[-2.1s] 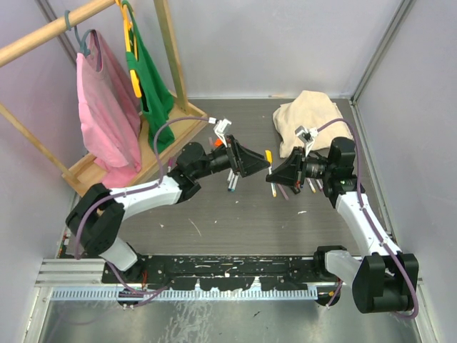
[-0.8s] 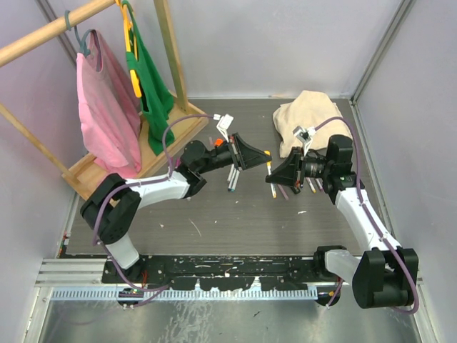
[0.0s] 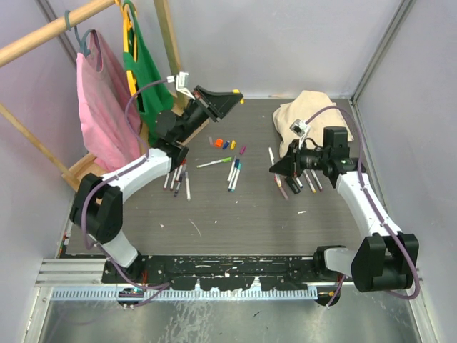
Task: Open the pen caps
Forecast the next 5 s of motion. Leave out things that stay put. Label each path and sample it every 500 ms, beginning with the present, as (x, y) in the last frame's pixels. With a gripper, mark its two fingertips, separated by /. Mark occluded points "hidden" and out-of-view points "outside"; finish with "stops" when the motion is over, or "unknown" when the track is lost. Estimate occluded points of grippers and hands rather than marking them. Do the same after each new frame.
white pen with yellow end: (275, 167) (304, 162) (315, 170) (324, 177) stops
yellow pen cap: (239, 96) (233, 129) (226, 146) (221, 161) (223, 165) (233, 171) (241, 171) hidden hidden hidden hidden
robot's left gripper: (241, 94)/(241, 94) (232, 137)/(233, 137) (225, 159)/(226, 159) (222, 159)/(223, 159) (224, 162)/(225, 162) (234, 170)/(235, 170) (244, 171)/(246, 171) (252, 168)/(253, 168) (255, 157)/(256, 158) (250, 152)/(252, 153) (248, 148)/(253, 150)
robot's right gripper: (271, 169)/(272, 168) (317, 163)/(319, 162) (325, 175)/(327, 174) (323, 177)/(325, 176) (321, 179)/(325, 178) (319, 180)/(325, 178) (321, 173)/(327, 171) (321, 168)/(327, 166) (319, 166)/(325, 164) stops

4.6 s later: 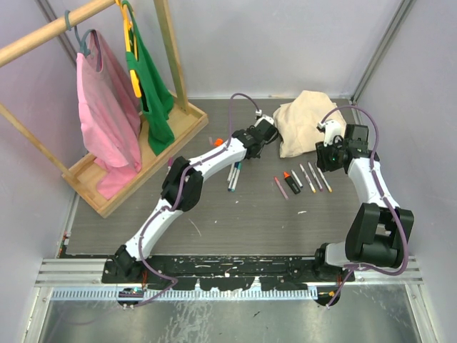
white marker with grey tip: (231, 170) (231, 170) (231, 170) (231, 170) (231, 170) (231, 170) (230, 170) (228, 169) (227, 171) (228, 168) (247, 170)
grey pen cap: hidden hidden hidden hidden hidden hidden hidden hidden hidden (234, 154) (250, 155)
robot's left gripper: (249, 151)/(252, 152) (248, 148)/(254, 150) (240, 147)/(253, 154) (226, 164)/(238, 169) (227, 168)/(234, 170) (228, 171)/(233, 173) (227, 171)/(231, 173) (226, 172)/(230, 174) (226, 175)/(227, 176) (225, 171)/(226, 172) (244, 175)/(245, 176)
robot's right gripper: (318, 165)/(325, 163) (317, 165)/(324, 163) (315, 164)/(322, 161) (309, 165)/(315, 162) (308, 165)/(314, 162) (308, 165)/(314, 162) (308, 165)/(314, 162) (308, 165)/(314, 162) (307, 164)/(314, 160) (303, 162)/(309, 157) (281, 166)/(286, 159)

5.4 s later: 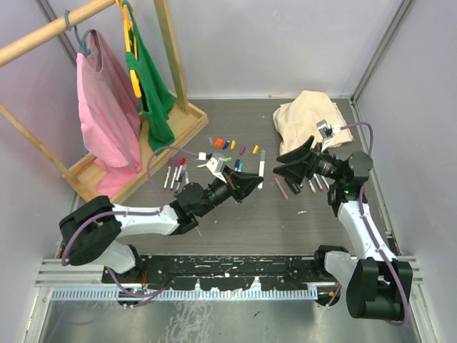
white marker with grey tip: (261, 171) (269, 174) (272, 174) (272, 172) (272, 174) (272, 177) (273, 179) (273, 179) (273, 178) (274, 172) (280, 168)
grey pen cap: (263, 155) (269, 158) (272, 158) (271, 156) (270, 158) (268, 162) (268, 164) (268, 164) (269, 159) (268, 129) (256, 109)
robot's left gripper: (260, 175)/(262, 177) (269, 177)/(270, 179) (272, 178)/(274, 179) (270, 177)/(275, 182) (250, 179)/(266, 196) (240, 161)/(256, 175) (263, 160)/(271, 166) (271, 162)/(274, 164) (272, 162)/(273, 163) (260, 105)/(262, 105) (255, 107)/(256, 107)
robot's right gripper: (274, 168)/(277, 158) (269, 172)/(271, 163) (266, 172)/(267, 169) (265, 172)/(265, 170) (265, 172)/(266, 170) (266, 178)/(266, 176) (266, 180)/(266, 178) (266, 180)/(266, 178) (266, 180)/(266, 178) (265, 176)/(265, 174) (274, 167)/(276, 165)

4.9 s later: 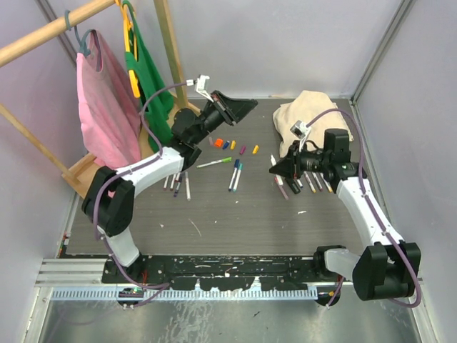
white marker with grey tip: (276, 170) (298, 161) (300, 160) (302, 159) (303, 159) (307, 159) (318, 159) (329, 160) (332, 165) (330, 172) (330, 173)
grey pen cap: (256, 103) (257, 137) hidden hidden hidden hidden hidden (260, 152) stops
robot's left gripper: (254, 101)/(256, 101) (256, 140)/(258, 139) (262, 150)/(265, 150) (260, 154)/(262, 154) (259, 152)/(262, 153) (258, 151)/(265, 152) (257, 145)/(267, 147) (228, 171)/(242, 179) (213, 186)/(227, 194) (212, 190)/(225, 197) (212, 191)/(226, 198)
robot's right gripper: (270, 169)/(272, 168) (291, 160)/(293, 159) (296, 159)/(298, 158) (297, 158)/(300, 157) (298, 158)/(301, 157) (300, 158)/(303, 156) (312, 160)/(314, 159) (329, 165)/(332, 164) (327, 170)/(330, 169) stops

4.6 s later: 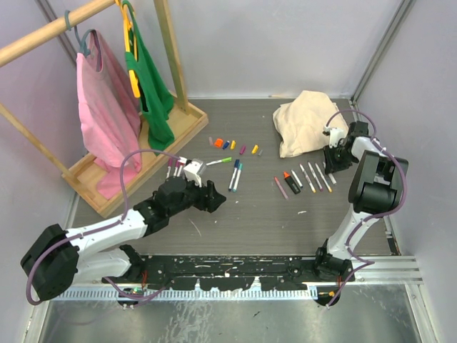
white pen with blue end: (233, 177) (233, 177) (233, 177) (233, 177) (233, 177) (232, 177) (232, 177) (230, 175) (237, 175) (252, 175) (265, 175)
blue pen cap: (236, 164) (236, 164) (236, 164) hidden hidden hidden hidden hidden (245, 156) (255, 156) (266, 156)
robot's left gripper: (212, 191)/(225, 197) (212, 192)/(226, 198) (218, 185)/(233, 190) (222, 177)/(233, 180) (228, 176)/(236, 179) (229, 178)/(235, 180) (230, 179)/(233, 180) (227, 180)/(229, 181) (232, 177)/(234, 178) (253, 178)/(255, 179) (265, 178)/(266, 179)
robot's right gripper: (327, 173)/(331, 172) (326, 172)/(332, 170) (327, 151)/(334, 149) (299, 153)/(305, 149) (295, 158)/(300, 154) (294, 158)/(300, 154) (294, 158)/(300, 154) (294, 158)/(299, 154) (288, 162)/(293, 156) (276, 170)/(279, 161) (269, 172)/(271, 164)

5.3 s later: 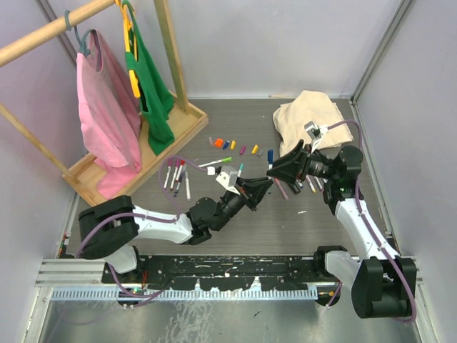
white pen with blue end: (269, 175) (268, 173) (268, 174) (268, 174) (268, 178) (268, 181) (259, 188) (250, 196) (241, 203) (231, 217) (227, 217)
blue pen cap: (270, 156) (267, 154) (266, 155) (264, 156) (263, 163) (263, 166) (245, 159) (225, 152) (206, 146) (200, 182) (205, 190)
robot's left gripper: (270, 179)/(271, 180) (269, 176)/(271, 177) (269, 177)/(271, 178) (250, 179)/(264, 190) (240, 155)/(250, 170) (263, 163)/(266, 170) (269, 162)/(269, 163) (240, 114)/(241, 115) (207, 135)/(208, 135) (200, 182)/(201, 181) (203, 190)/(205, 189)
robot's right gripper: (267, 171)/(268, 165) (265, 171)/(266, 167) (264, 172)/(264, 170) (264, 173)/(265, 171) (264, 179)/(264, 177) (264, 183)/(264, 181) (263, 184)/(263, 183) (253, 186)/(253, 185) (238, 203)/(238, 202) (229, 220)/(231, 219) (225, 218)/(226, 217)

